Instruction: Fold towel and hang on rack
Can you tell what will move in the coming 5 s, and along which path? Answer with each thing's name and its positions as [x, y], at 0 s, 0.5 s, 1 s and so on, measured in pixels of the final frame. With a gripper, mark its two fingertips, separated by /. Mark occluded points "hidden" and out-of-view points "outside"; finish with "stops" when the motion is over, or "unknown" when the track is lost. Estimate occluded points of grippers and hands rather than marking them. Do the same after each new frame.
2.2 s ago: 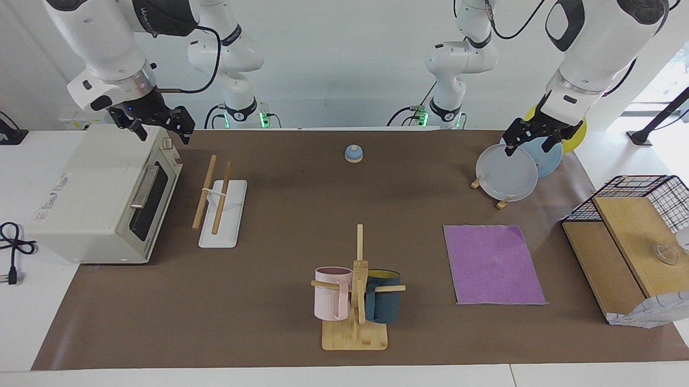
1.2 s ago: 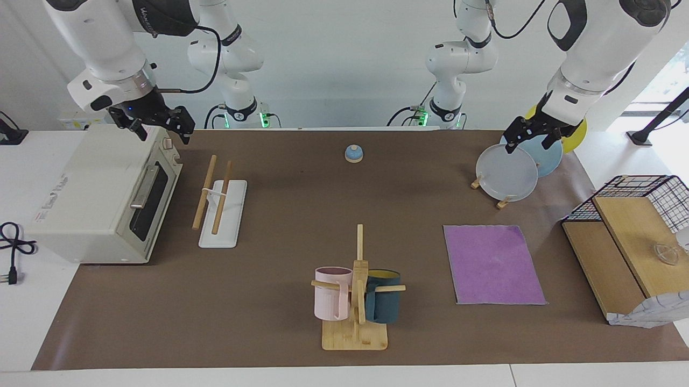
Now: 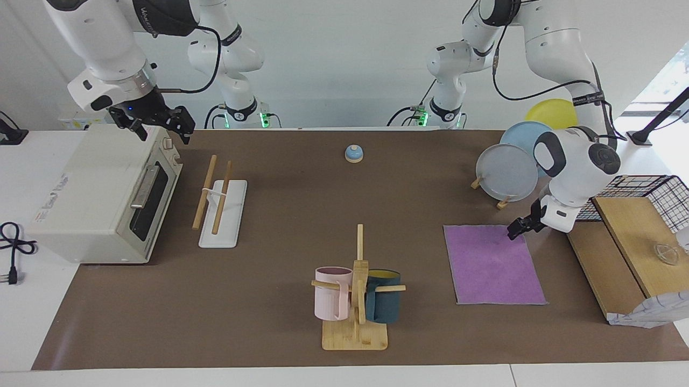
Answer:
purple and grey towel: [493, 264] [493, 264] [493, 264] [493, 264] [493, 264] [491, 265] [468, 264] stops
robot's left gripper: [513, 238]/[537, 230] [518, 238]/[534, 231] [516, 235]/[526, 231] [519, 234]/[520, 233] [523, 233]/[523, 233] [507, 225]/[507, 225] [456, 220]/[457, 220] [451, 219]/[456, 221] [444, 217]/[470, 223] [464, 225]/[493, 231] [462, 244]/[487, 250]

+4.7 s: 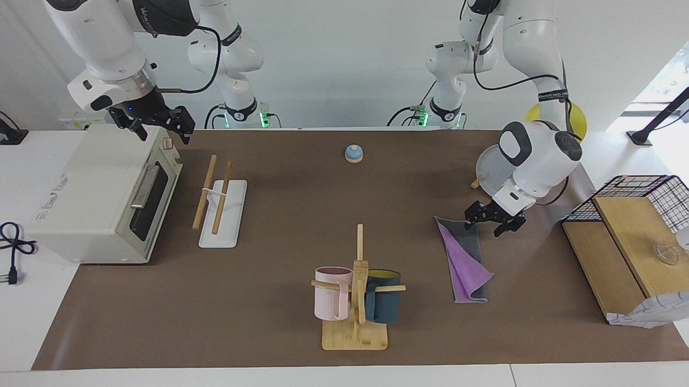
purple and grey towel: [465, 260] [465, 260] [465, 260] [465, 260] [465, 260] [465, 259] [467, 258] [476, 235] [479, 214] [468, 200] [445, 188]
robot's left gripper: [469, 230]/[496, 236] [462, 245]/[486, 251] [466, 244]/[489, 250] [464, 241]/[485, 247] [467, 242]/[483, 247] [471, 243]/[473, 244] [474, 242]/[475, 243] [490, 226]/[492, 226] [486, 209]/[487, 207] [484, 191]/[484, 189] [457, 176]/[457, 174]
robot's right gripper: [146, 138]/[185, 141] [146, 138]/[185, 141] [146, 138]/[185, 141] [146, 138]/[185, 141] [146, 138]/[185, 141] [146, 138]/[185, 141] [146, 138]/[185, 141] [146, 138]/[185, 141] [151, 138]/[191, 140] [159, 137]/[198, 139] [195, 137]/[230, 137]

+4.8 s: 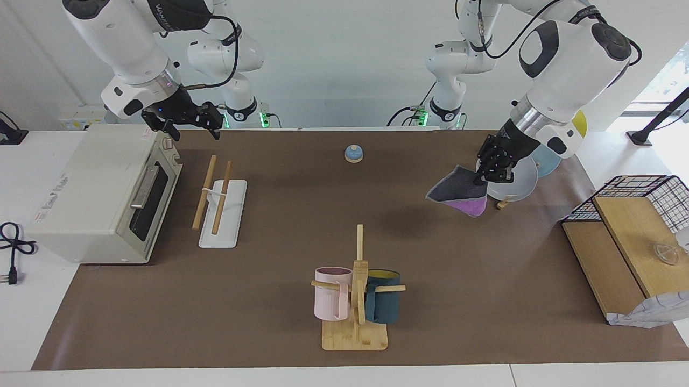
purple and grey towel: [460, 191] [425, 184] [391, 177] [361, 171] [358, 171] [357, 171] [355, 179] [351, 189] [326, 190] [282, 195] [246, 194]
robot's left gripper: [478, 183]/[477, 181] [430, 166]/[429, 164] [401, 163]/[400, 162] [375, 160]/[374, 158] [371, 161]/[370, 159] [370, 160]/[369, 158] [368, 159]/[367, 157] [376, 167]/[366, 144] [406, 177]/[399, 150] [465, 188]/[472, 168] [510, 186]/[533, 176]
robot's right gripper: [180, 138]/[217, 137] [227, 140]/[258, 142] [270, 143]/[288, 152] [321, 143]/[330, 155] [338, 157]/[346, 173] [350, 163]/[354, 171] [352, 167]/[353, 168] [352, 168]/[352, 168] [328, 173]/[328, 174] [278, 178]/[279, 178] [233, 179]/[234, 179]

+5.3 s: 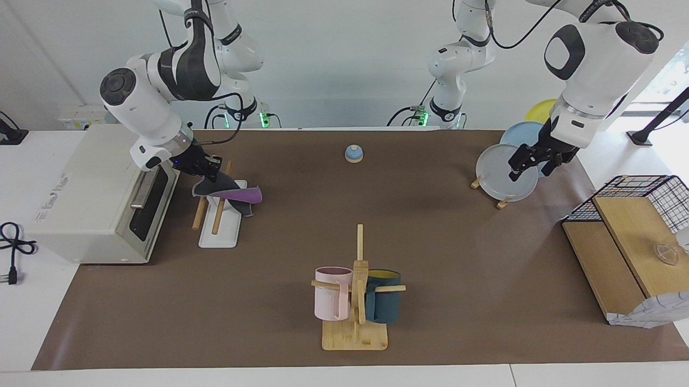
purple and grey towel: [228, 193] [217, 197] [212, 195] [208, 193] [210, 193] [214, 195] stops
robot's left gripper: [516, 177]/[546, 172] [514, 165]/[549, 161] [514, 164]/[548, 161] [512, 164]/[547, 161] [507, 164]/[542, 161] [512, 163]/[547, 160] stops
robot's right gripper: [212, 180]/[213, 180] [195, 180]/[196, 180] [184, 180]/[185, 180] [183, 180]/[184, 180] [178, 180]/[185, 179] [155, 173]/[189, 170] [150, 138]/[188, 138] [158, 142]/[197, 142] [153, 142]/[193, 143] stops

